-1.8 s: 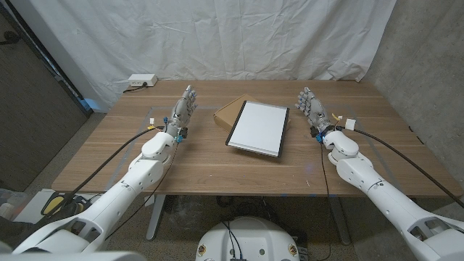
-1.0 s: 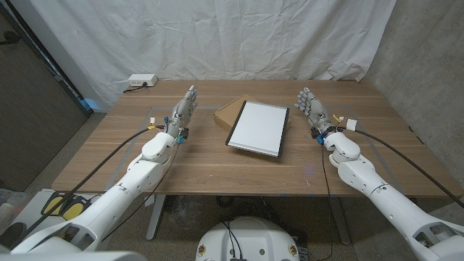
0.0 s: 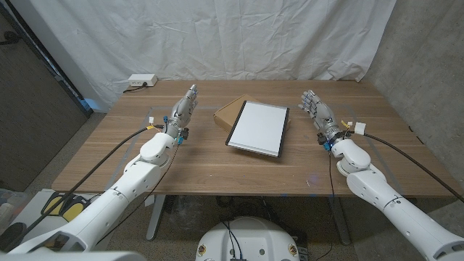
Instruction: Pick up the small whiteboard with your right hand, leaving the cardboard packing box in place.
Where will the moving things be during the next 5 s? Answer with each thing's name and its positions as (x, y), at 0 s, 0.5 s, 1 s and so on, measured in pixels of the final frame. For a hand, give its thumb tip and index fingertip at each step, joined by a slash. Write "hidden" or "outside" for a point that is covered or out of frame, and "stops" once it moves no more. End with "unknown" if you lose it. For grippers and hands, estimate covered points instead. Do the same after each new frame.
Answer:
right robot hand: (310, 99)/(310, 91) (314, 102)/(314, 92) (313, 103)/(312, 94) (312, 105)/(310, 96) (312, 107)/(309, 97) (313, 109)/(310, 100) (315, 113)/(312, 103) (316, 117)/(312, 108) (318, 120)/(314, 110) (319, 122)/(316, 112) (321, 125)/(317, 115)

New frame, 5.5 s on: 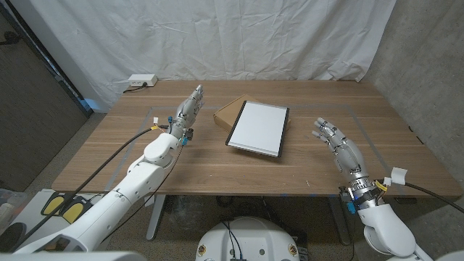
left robot hand: (200, 94)/(200, 86) (199, 93)/(199, 84) (196, 92)/(197, 83) (194, 92)/(195, 83) (193, 92)/(195, 84) (193, 92)/(195, 83) (194, 91)/(196, 82) (195, 90)/(197, 81) (195, 90)/(196, 80) (191, 91)/(192, 81) (188, 91)/(189, 81)
right robot hand: (323, 128)/(319, 118) (322, 131)/(318, 121) (319, 134)/(315, 124) (315, 135)/(312, 125) (310, 136)/(310, 125) (307, 140)/(308, 125) (306, 144)/(309, 126) (306, 147)/(311, 127) (303, 150)/(310, 128) (293, 155)/(300, 131) (282, 161)/(290, 136)

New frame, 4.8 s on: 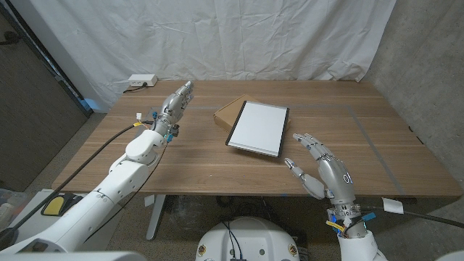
left robot hand: (189, 91)/(190, 81) (187, 90)/(188, 81) (185, 90)/(187, 81) (184, 91)/(185, 81) (182, 91)/(184, 82) (181, 92)/(183, 83) (180, 93)/(182, 83) (178, 93)/(180, 84) (177, 94)/(179, 85) stops
right robot hand: (286, 159)/(294, 135) (276, 163)/(283, 138) (272, 166)/(278, 141) (272, 169)/(275, 143) (271, 171)/(273, 146) (273, 172)/(273, 148) (274, 173)/(273, 149) (274, 171)/(271, 149) (273, 169)/(269, 148) (272, 167)/(267, 148) (272, 165)/(266, 146)

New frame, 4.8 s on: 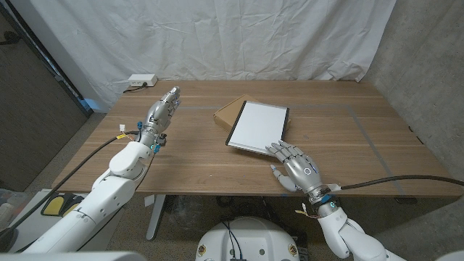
right robot hand: (272, 166)/(266, 147) (272, 163)/(267, 145) (272, 161)/(267, 144) (272, 160)/(266, 144) (272, 159)/(266, 143) (273, 158)/(266, 143) (275, 156)/(268, 143) (276, 155)/(268, 143) (276, 153)/(268, 142) (276, 151)/(268, 141) (276, 148)/(267, 138)

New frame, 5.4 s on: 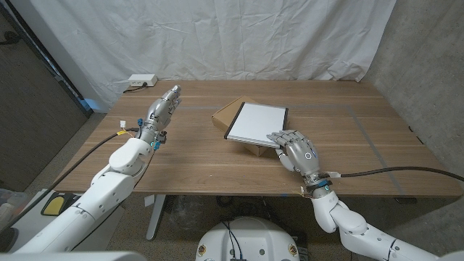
small whiteboard with black edges: (258, 125) (257, 123) (257, 122) (256, 120) (258, 116) (260, 113) (261, 108) (262, 104) (263, 98) (264, 93) (265, 87)
right robot hand: (276, 146)/(267, 136) (275, 144)/(266, 134) (274, 141)/(265, 131) (274, 138)/(265, 128) (276, 133)/(267, 123) (277, 128)/(269, 119) (279, 123)/(272, 114) (281, 119)/(273, 109) (283, 114)/(274, 104) (284, 109)/(276, 98) (286, 104)/(278, 93)

